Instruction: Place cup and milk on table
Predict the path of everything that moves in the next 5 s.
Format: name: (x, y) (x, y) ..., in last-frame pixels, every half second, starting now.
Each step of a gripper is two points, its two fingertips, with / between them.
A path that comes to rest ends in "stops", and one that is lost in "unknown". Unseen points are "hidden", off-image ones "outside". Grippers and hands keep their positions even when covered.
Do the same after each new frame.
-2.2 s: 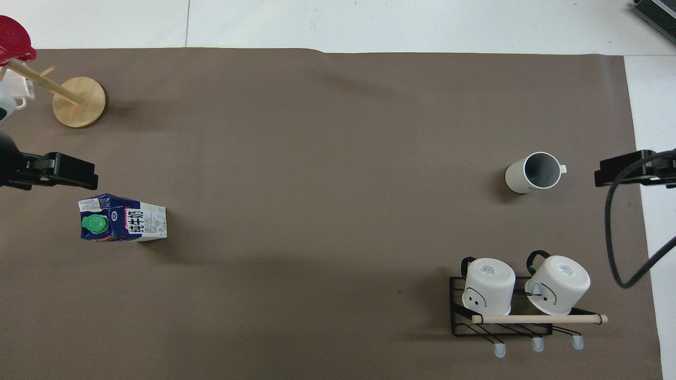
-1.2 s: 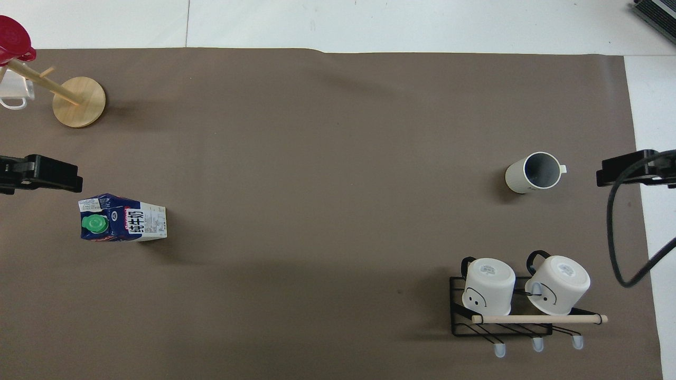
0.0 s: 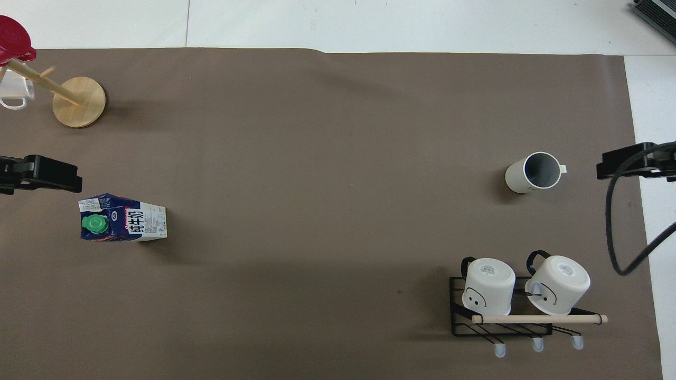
robot's left gripper: (70, 182)/(3, 184) (70, 182)/(3, 184) (70, 182)/(3, 184) (70, 182)/(3, 184) (70, 182)/(3, 185) (69, 185)/(3, 188) (72, 203)/(8, 207) (92, 207)/(33, 212) (96, 210)/(41, 215) (105, 213)/(54, 217) (117, 215)/(69, 218)
robot's right gripper: (668, 173)/(603, 170) (658, 155)/(595, 152) (601, 136)/(549, 134) (552, 140)/(509, 139) (539, 162)/(499, 160) (533, 173)/(496, 172) (521, 174)/(503, 174) (513, 174)/(511, 174) (505, 152)/(503, 152) (432, 155)/(430, 155) (367, 173)/(365, 173)

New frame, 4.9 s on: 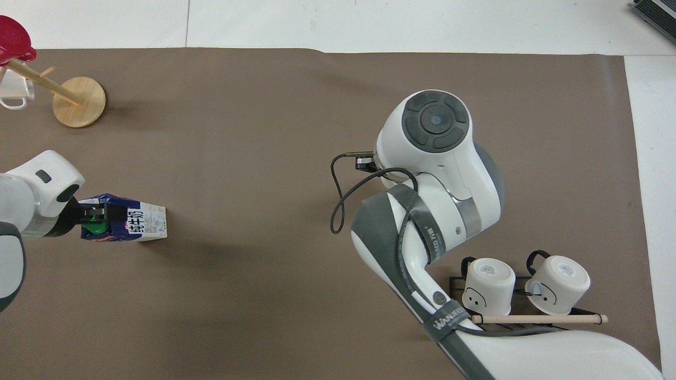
blue milk carton with green cap: (124, 218) (124, 218) (120, 217) (120, 214) (140, 207) (196, 207) (232, 207) (250, 208) stops
robot's left gripper: (116, 215)/(68, 218) (116, 215)/(75, 217) (111, 215)/(85, 217) (110, 213)/(84, 214) (133, 203)/(107, 206) (193, 202)/(168, 207) (230, 203)/(205, 208) (252, 205)/(228, 210) stops
robot's right gripper: (384, 170)/(382, 170) (321, 190)/(320, 189) (298, 204)/(296, 203) (298, 206)/(287, 205) (311, 202)/(272, 196) (355, 172)/(311, 160) (455, 159)/(409, 146) (553, 160)/(501, 149) (618, 166)/(561, 157) (647, 173)/(583, 163) (648, 170)/(583, 161)

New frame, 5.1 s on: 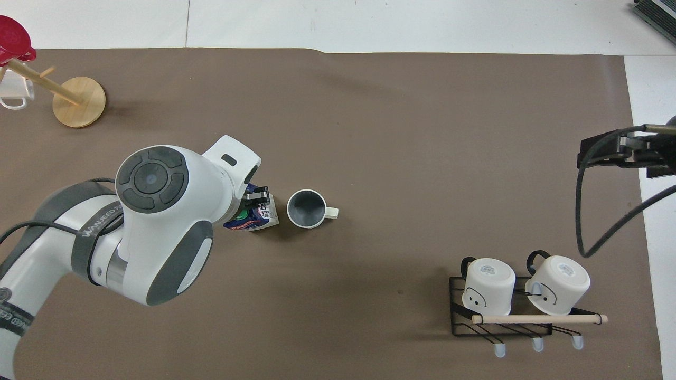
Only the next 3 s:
robot's left gripper: (252, 201)/(225, 206) (255, 193)/(207, 201) (194, 181)/(137, 182) (111, 190)/(51, 186) (83, 196)/(21, 192) stops

